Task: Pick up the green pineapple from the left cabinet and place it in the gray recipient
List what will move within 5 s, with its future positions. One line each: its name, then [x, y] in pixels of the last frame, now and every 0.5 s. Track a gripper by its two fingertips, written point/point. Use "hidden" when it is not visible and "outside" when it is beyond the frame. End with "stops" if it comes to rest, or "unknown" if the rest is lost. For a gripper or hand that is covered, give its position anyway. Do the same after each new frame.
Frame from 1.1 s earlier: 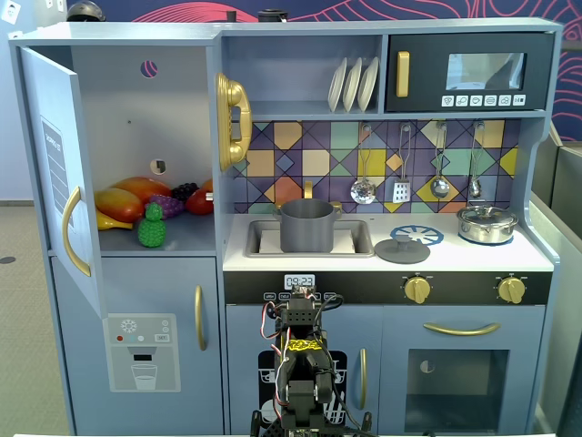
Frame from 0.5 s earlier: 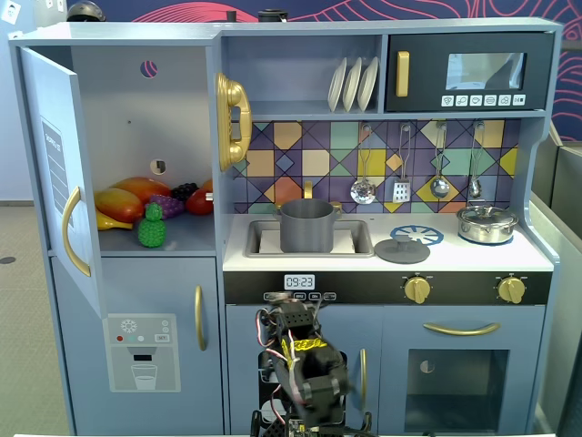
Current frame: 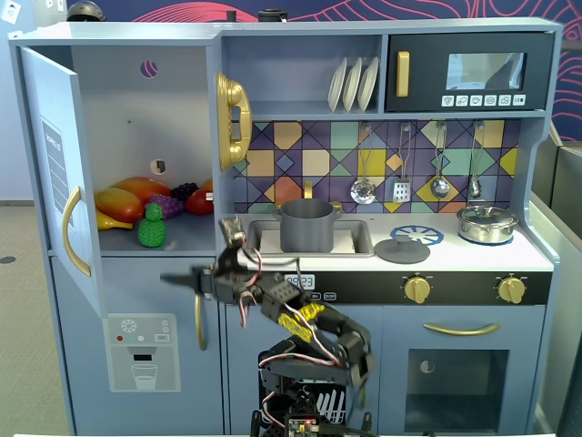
green toy pineapple: [152, 228] [152, 228] [152, 228] [162, 220] [188, 201] [282, 168] hidden hidden hidden [309, 226] [309, 226]
black robot gripper: [161, 278]/[195, 269] [143, 245]/[183, 234] [133, 239]/[173, 228] [138, 229]/[175, 219] [166, 208]/[196, 198] [266, 164]/[295, 166] [285, 185]/[306, 184] [296, 196]/[325, 192] [300, 195]/[330, 194] [306, 288]/[314, 288] [302, 300]/[307, 300]

